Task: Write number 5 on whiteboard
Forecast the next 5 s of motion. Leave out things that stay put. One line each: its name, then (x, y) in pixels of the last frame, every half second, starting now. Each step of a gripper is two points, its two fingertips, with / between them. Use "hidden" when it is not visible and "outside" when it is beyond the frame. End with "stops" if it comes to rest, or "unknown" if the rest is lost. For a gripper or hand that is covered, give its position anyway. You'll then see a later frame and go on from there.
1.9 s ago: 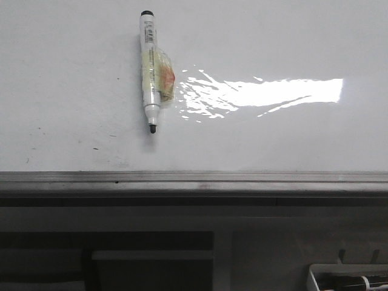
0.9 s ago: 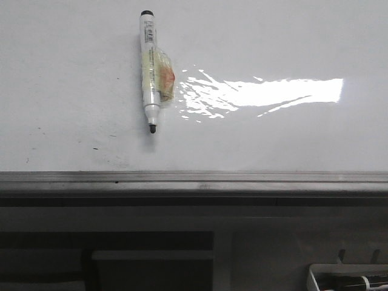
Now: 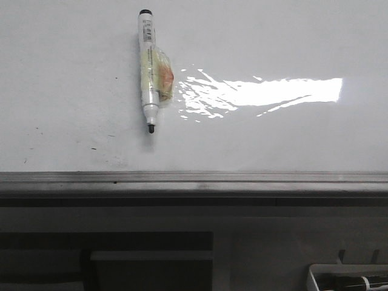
white marker with taped red magnet: (154, 72) (154, 72) (154, 75) (152, 82) (151, 90) (143, 95) (143, 97) (155, 97) (155, 98) stops
left gripper: outside outside (28, 46)/(23, 76) (87, 52)/(81, 99) (145, 58)/(138, 123) (138, 97)/(135, 149) (116, 133)/(114, 168) (129, 132)/(124, 172) (126, 128)/(122, 171) (120, 119)/(117, 168) (115, 109)/(112, 166)
right gripper: outside outside outside outside outside outside outside (289, 49)/(303, 37) (158, 76)/(181, 62) (142, 74)/(173, 65) (126, 71)/(164, 68)

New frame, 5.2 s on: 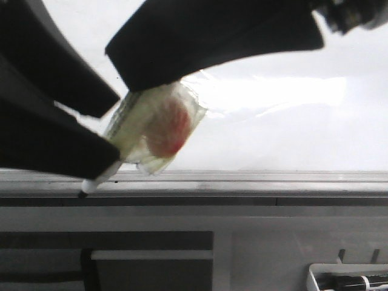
white marker with taped red magnet: (156, 101) (210, 13) (235, 18) (231, 35) (237, 61) (233, 54) (224, 26) (220, 16) (225, 34) (230, 52) (225, 54)
right gripper: (120, 70)/(161, 70) outside outside (221, 16)/(243, 13) (224, 40)/(248, 39) outside outside outside outside (220, 27)/(244, 26) (213, 29)/(238, 29)

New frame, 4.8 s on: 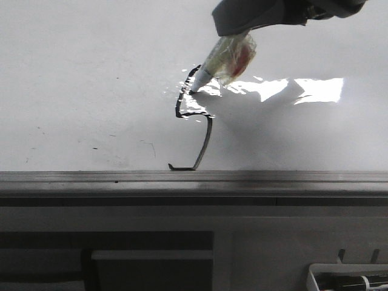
white marker with taped red magnet: (229, 51) (219, 59) (268, 32) (286, 21) (167, 6) (158, 52) (165, 66) (158, 55) (128, 42) (112, 51) (105, 61)
left gripper: outside outside outside outside outside (25, 21)/(1, 55) (96, 66)/(97, 103) (126, 72)/(142, 106) (109, 30)/(128, 79) (116, 31)/(119, 81) (135, 40)/(138, 88)
right gripper: (218, 25)/(242, 25) (207, 35)/(231, 34) (261, 10)/(283, 7) outside outside (147, 18)/(185, 15) (148, 21)/(185, 18) outside outside outside outside

